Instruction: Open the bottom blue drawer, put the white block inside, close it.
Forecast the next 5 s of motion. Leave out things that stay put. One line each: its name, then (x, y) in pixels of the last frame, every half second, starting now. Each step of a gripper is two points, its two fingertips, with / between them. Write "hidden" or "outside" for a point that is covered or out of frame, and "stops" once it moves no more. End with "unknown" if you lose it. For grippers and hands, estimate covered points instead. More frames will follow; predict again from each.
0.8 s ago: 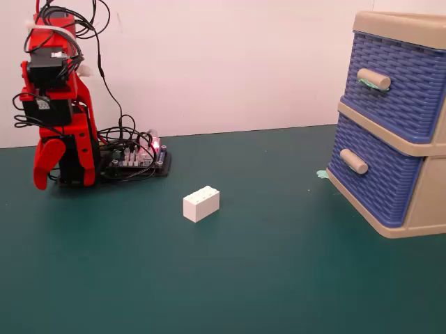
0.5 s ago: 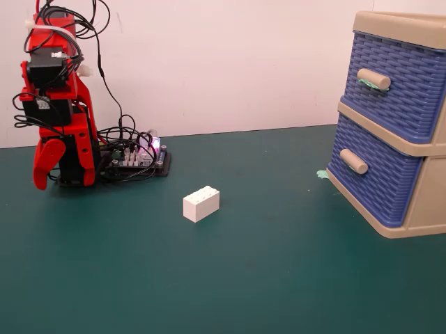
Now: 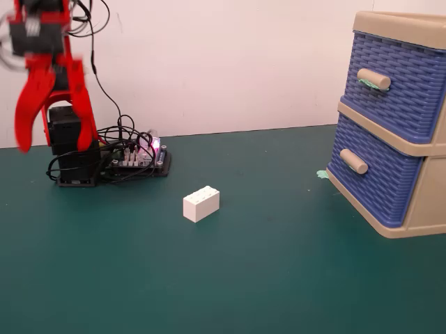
white block: (201, 204) (201, 204) (210, 206) (218, 208) stops
blue drawer with plain beige handle: (400, 168) (400, 168) (400, 168) (400, 168) (401, 168) (387, 168) (359, 168) (346, 168) stops
red robot gripper: (24, 151)/(83, 150) (285, 174)/(318, 139) (310, 187)/(333, 151) (336, 199)/(348, 163) (353, 188)/(361, 156) (341, 178)/(349, 156) (300, 167)/(310, 144) (235, 136)/(261, 107) (208, 158)/(236, 142) (217, 211)/(236, 195) (218, 215)/(234, 198)

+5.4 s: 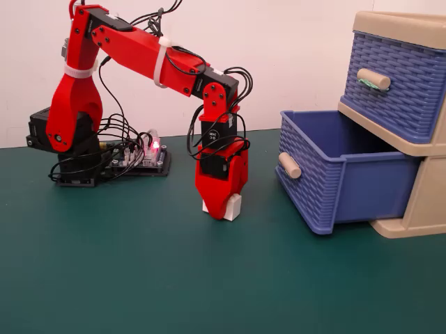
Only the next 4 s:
white block: (222, 205) (266, 82) hidden hidden hidden hidden hidden hidden hidden
blue drawer with plain beige handle: (346, 168) (346, 168) (346, 168) (346, 168) (356, 168) (391, 168) (401, 168) stops
red robot gripper: (218, 219)/(233, 200) (259, 102)/(282, 77) (283, 112)/(310, 87) (275, 131)/(309, 112) (261, 158)/(299, 145) (321, 176)/(350, 152) (247, 129)/(297, 107) (53, 167)/(108, 167) (34, 187)/(82, 187)

